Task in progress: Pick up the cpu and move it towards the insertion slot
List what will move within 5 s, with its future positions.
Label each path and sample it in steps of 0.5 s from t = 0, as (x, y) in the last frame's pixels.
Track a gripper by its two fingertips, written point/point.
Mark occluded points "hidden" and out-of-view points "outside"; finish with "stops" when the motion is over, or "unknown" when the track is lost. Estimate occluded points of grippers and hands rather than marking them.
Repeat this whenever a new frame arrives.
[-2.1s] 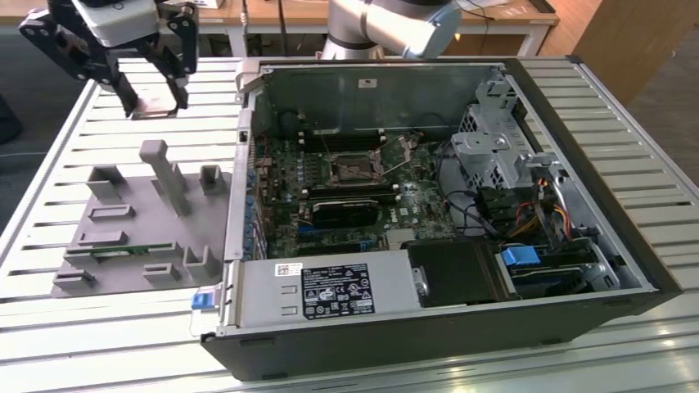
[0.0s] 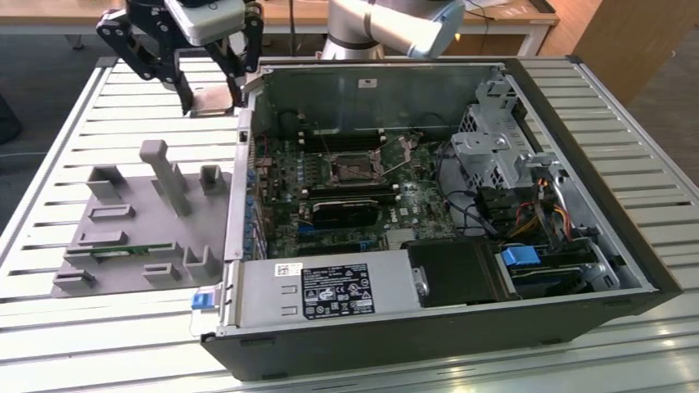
square silver CPU: (212, 102) (226, 100) (240, 100) (255, 100) (269, 99) (284, 99) (299, 99) (314, 98) (326, 98) (334, 96) (335, 91)
gripper: (237, 101)/(195, 104) (252, 101)/(210, 104) (264, 100)/(223, 103) (278, 100)/(237, 103) (293, 100)/(252, 103) (308, 99)/(268, 102) (324, 99)/(284, 102) (337, 98)/(297, 101) (349, 98)/(310, 101) (355, 97)/(317, 99) (356, 92)/(318, 95)

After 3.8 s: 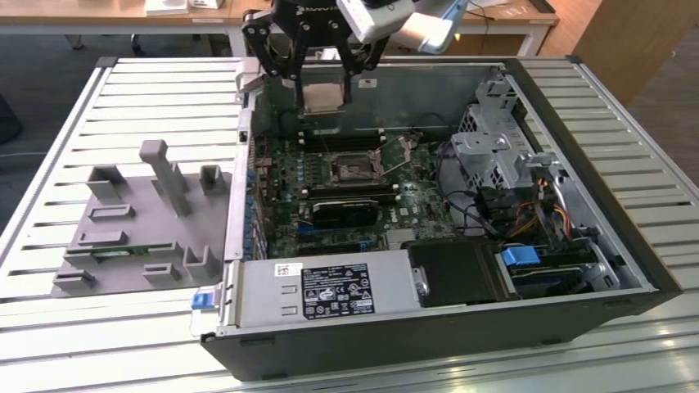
square silver CPU: (323, 98) (331, 97) (335, 93) (335, 88) (341, 85) (346, 82) (352, 79) (357, 77) (364, 77) stops
gripper: (345, 98)/(305, 101) (354, 98)/(316, 101) (356, 94)/(318, 97) (356, 89)/(319, 92) (355, 83)/(319, 85) (360, 81)/(324, 83) (368, 79)/(333, 82) (376, 79)/(341, 81) (382, 80)/(348, 82) stops

